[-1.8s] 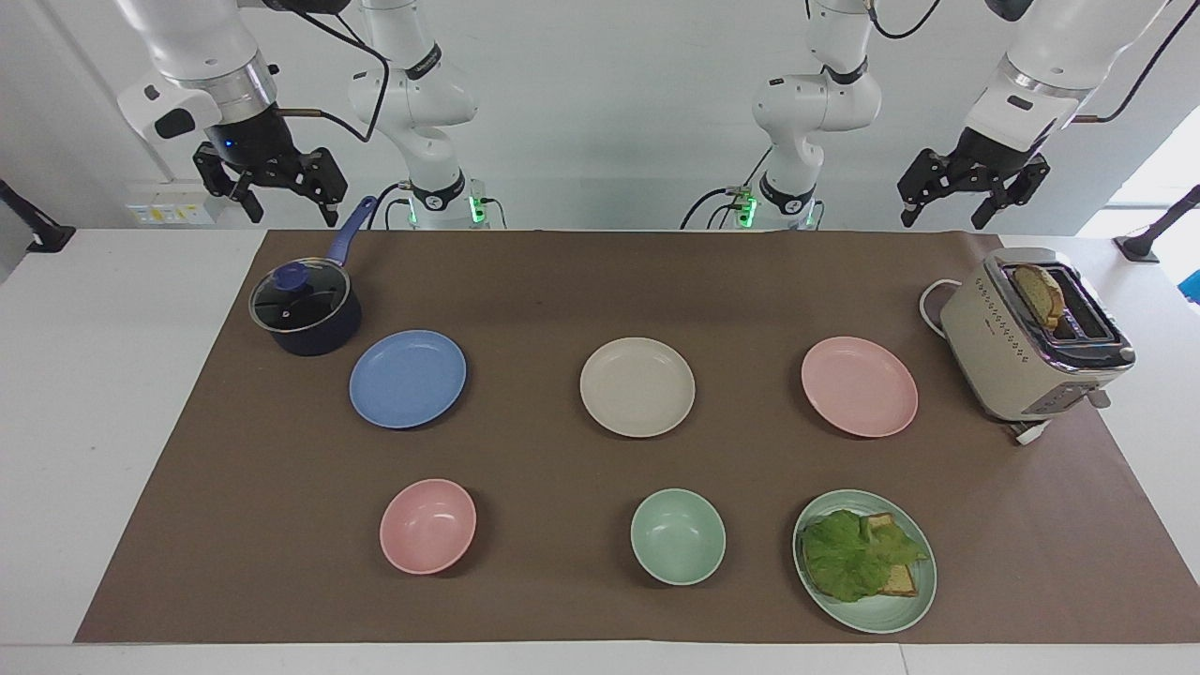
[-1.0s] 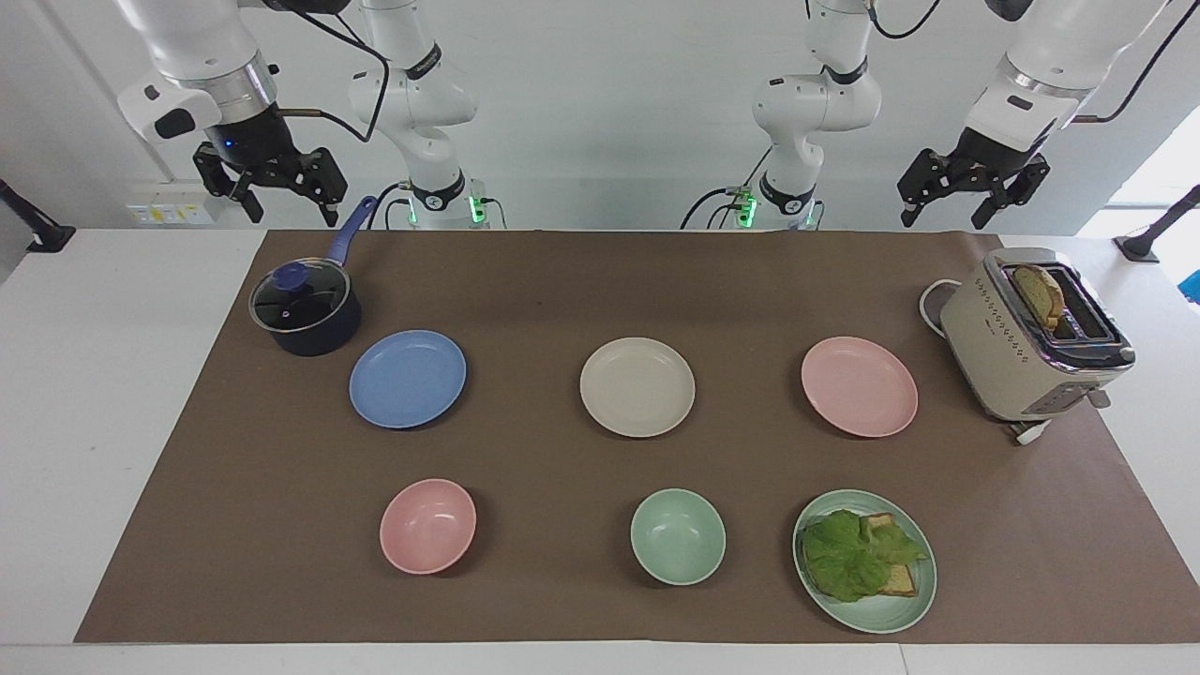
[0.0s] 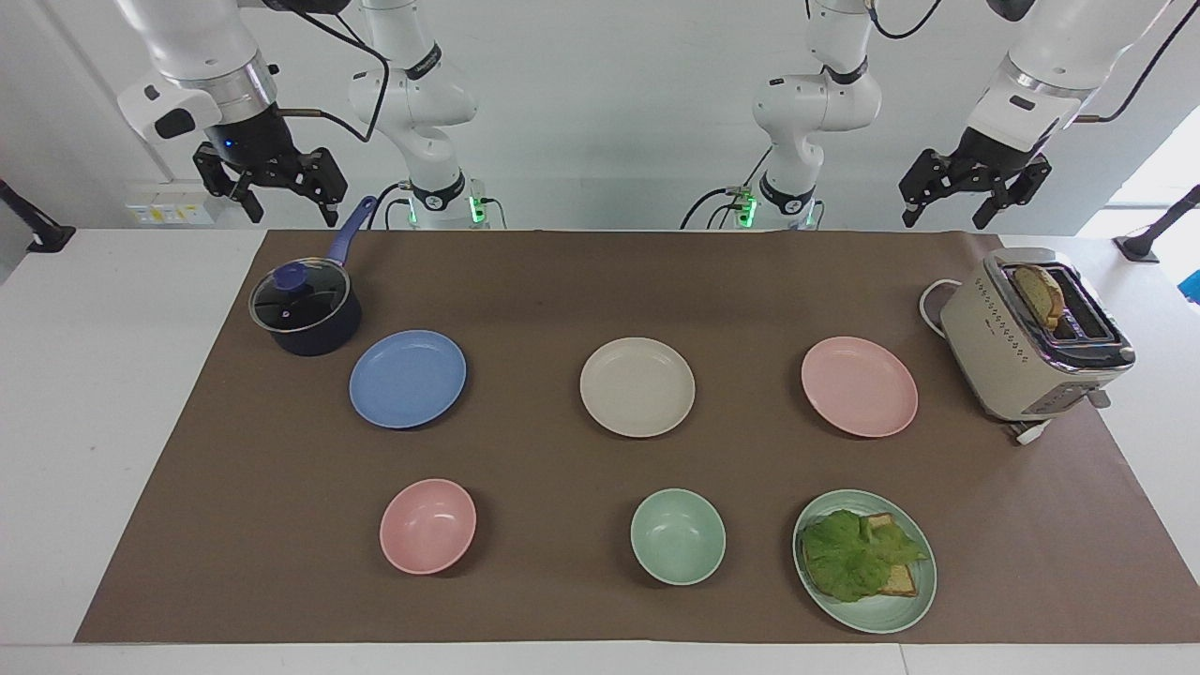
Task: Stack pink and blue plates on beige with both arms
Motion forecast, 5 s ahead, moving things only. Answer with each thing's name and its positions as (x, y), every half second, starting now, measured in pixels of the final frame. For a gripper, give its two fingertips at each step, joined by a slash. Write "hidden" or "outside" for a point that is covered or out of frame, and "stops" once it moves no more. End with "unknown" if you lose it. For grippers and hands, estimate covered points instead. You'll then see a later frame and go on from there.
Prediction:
robot's left gripper: (912, 221)/(978, 222) (911, 221)/(977, 222) (920, 229)/(985, 230) (928, 239)/(992, 239) (932, 261)/(993, 260) (926, 307)/(982, 303) (923, 352)/(976, 349) (901, 385)/(950, 382) (898, 383)/(945, 380) (895, 383)/(929, 381) (909, 384)/(912, 384)

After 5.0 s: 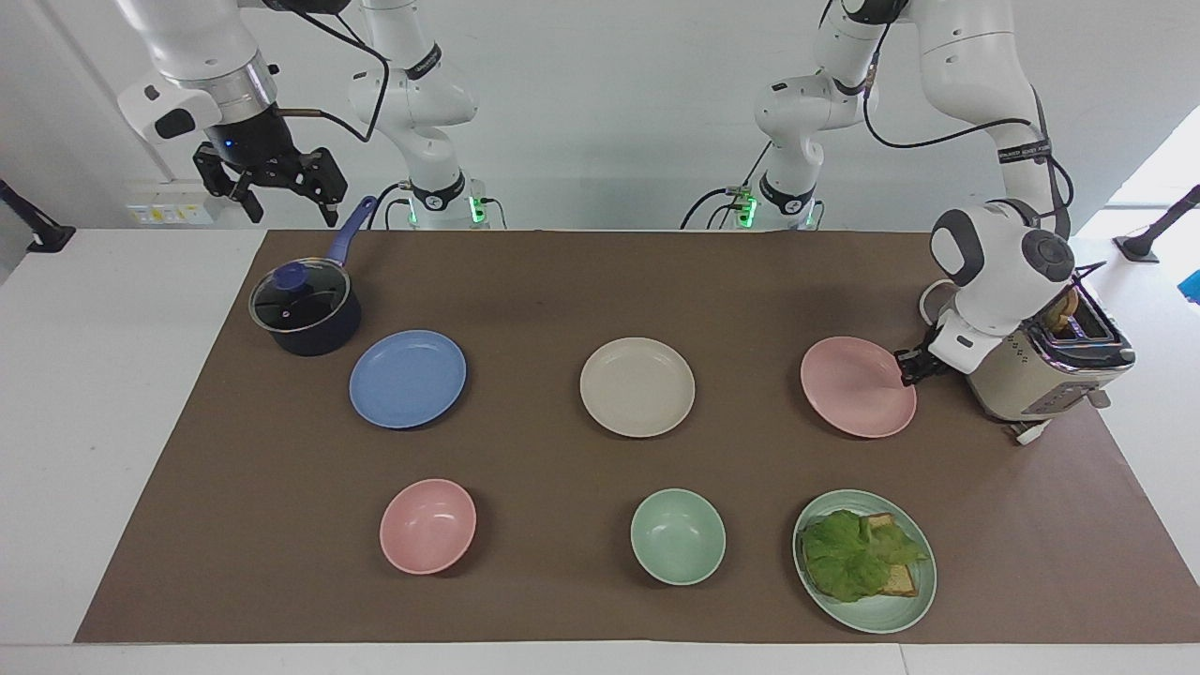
pink plate: (859, 386) (859, 386) (863, 387) (871, 383) (870, 371) (822, 369) (744, 374) (687, 378) (641, 380) stops
robot's left gripper: (908, 384)/(913, 384) (911, 384)/(914, 383) (917, 381)/(920, 381) (932, 375)/(934, 375) (936, 363)/(939, 363) (878, 361)/(881, 361) (801, 361)/(804, 361) (729, 368)/(732, 368) (697, 369)/(699, 369) (687, 367)/(690, 367) (687, 373)/(689, 373)

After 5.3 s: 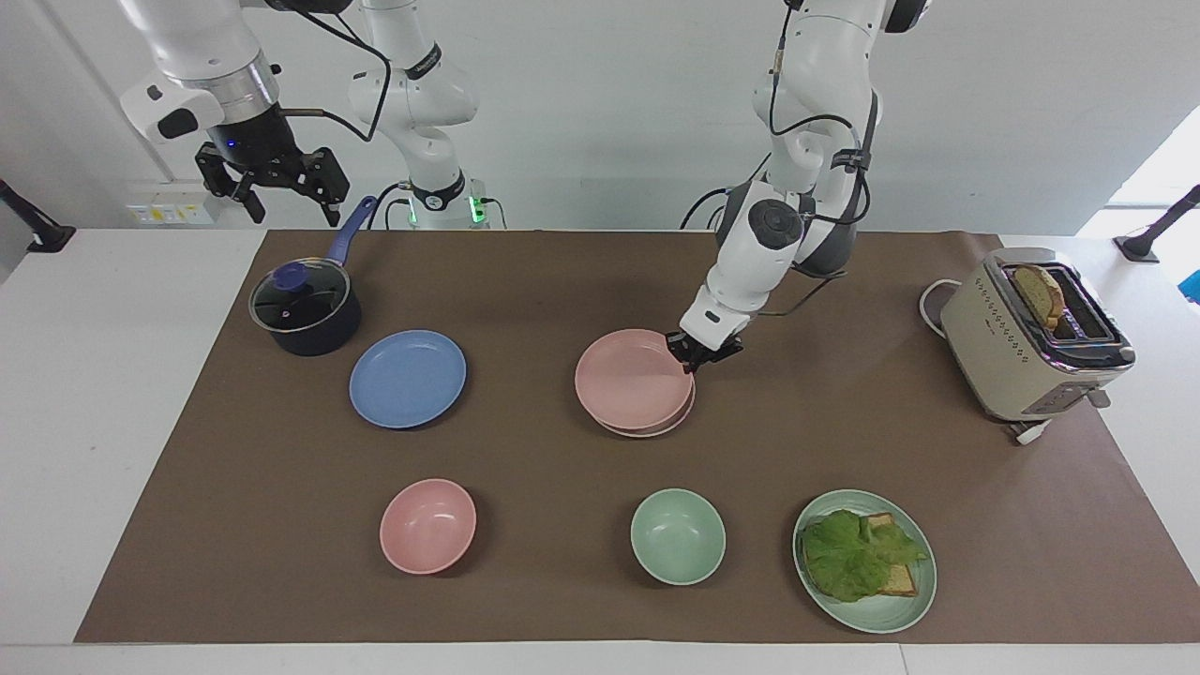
robot's left gripper: (683, 373)/(694, 373) (670, 367)/(718, 367) (723, 379)/(773, 375) (812, 359)/(865, 358) (870, 317)/(929, 320) (886, 271)/(948, 274) (898, 244)/(962, 247) stops
robot's right gripper: (262, 217)/(332, 221) (263, 217)/(333, 221) (263, 217)/(333, 221) (266, 232)/(335, 235) (277, 271)/(344, 275) (293, 317)/(357, 320) (310, 359)/(368, 360) (319, 368)/(374, 368) (329, 380)/(380, 380) (331, 383)/(374, 383) (350, 385)/(357, 385)

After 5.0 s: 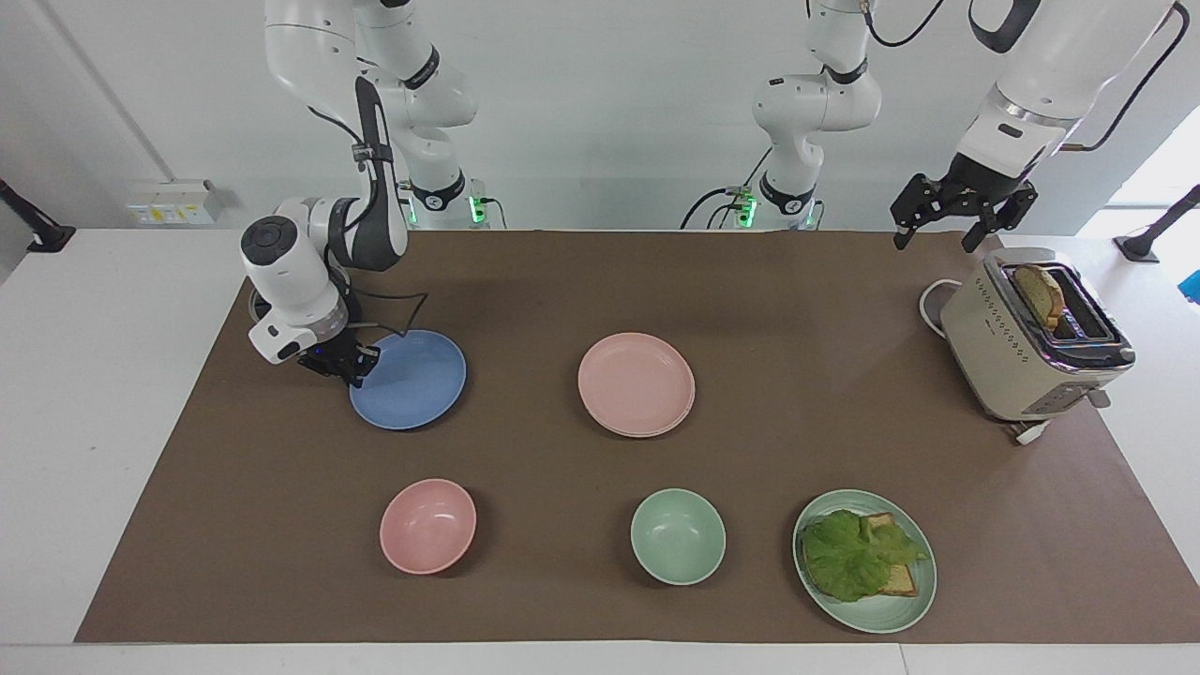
blue plate: (407, 379) (407, 379) (404, 372) (399, 356) (435, 354) (491, 362) (559, 365) (610, 364) (628, 374) (636, 376) (636, 381)
robot's right gripper: (350, 384)/(356, 384) (350, 383)/(354, 383) (342, 365)/(345, 365) (334, 346)/(338, 345) (350, 348)/(354, 347) (424, 362)/(428, 362) (507, 367)/(510, 367) (561, 369)/(564, 369) (574, 379)/(577, 378) stops

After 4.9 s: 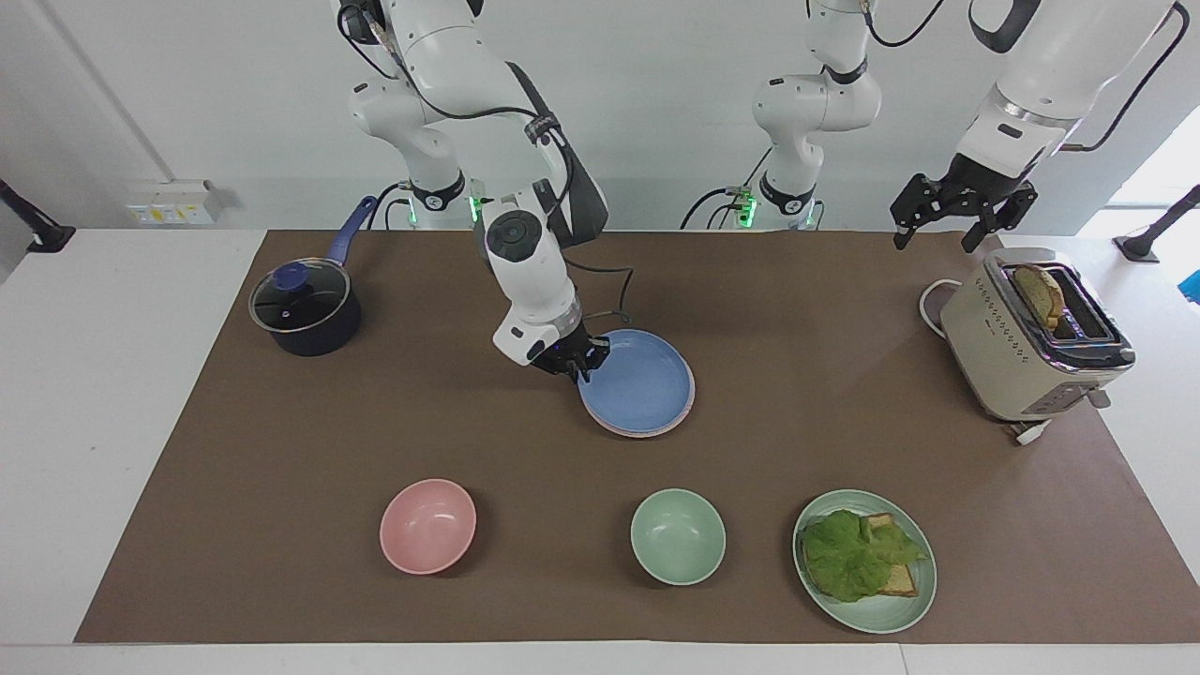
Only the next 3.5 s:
robot's right gripper: (579, 380)/(583, 380) (560, 381)/(600, 376) (513, 377)/(566, 374) (415, 345)/(470, 349) (315, 310)/(371, 318) (282, 257)/(343, 266) (271, 229)/(334, 240) (268, 232)/(334, 242)

